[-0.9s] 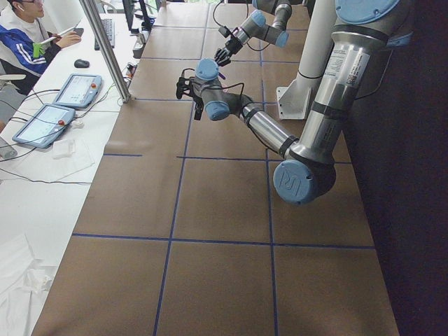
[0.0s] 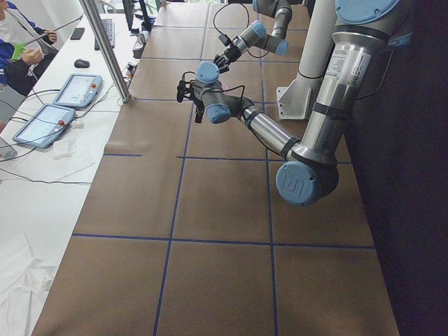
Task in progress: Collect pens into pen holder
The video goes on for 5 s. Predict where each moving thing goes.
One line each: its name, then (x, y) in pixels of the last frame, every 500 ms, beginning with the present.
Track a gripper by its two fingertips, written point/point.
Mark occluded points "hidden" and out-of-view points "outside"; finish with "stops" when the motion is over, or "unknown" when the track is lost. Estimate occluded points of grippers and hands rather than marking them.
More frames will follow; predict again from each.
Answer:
robot's left gripper: (198, 121)/(201, 104) (198, 122)/(201, 104) (198, 122)/(201, 104) (199, 122)/(201, 105) (193, 129)/(197, 111) (179, 149)/(186, 131) (172, 179)/(179, 158) (189, 224)/(192, 199) (205, 259)/(207, 231) (207, 273)/(208, 245) (204, 270)/(206, 243)
robot's right gripper: (209, 76)/(208, 74) (209, 78)/(208, 76) (211, 79)/(209, 76) (215, 76)/(208, 68) (209, 59)/(203, 52) (203, 36)/(200, 28) (206, 18)/(204, 8) (214, 3)/outside (219, 3)/outside (221, 0)/outside outside

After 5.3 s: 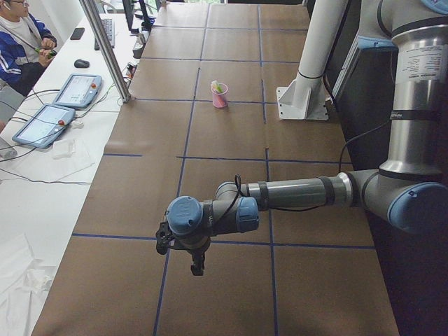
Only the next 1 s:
robot's left gripper: (202, 267)/(204, 240) (197, 257)/(199, 230) (198, 255)/(200, 229)

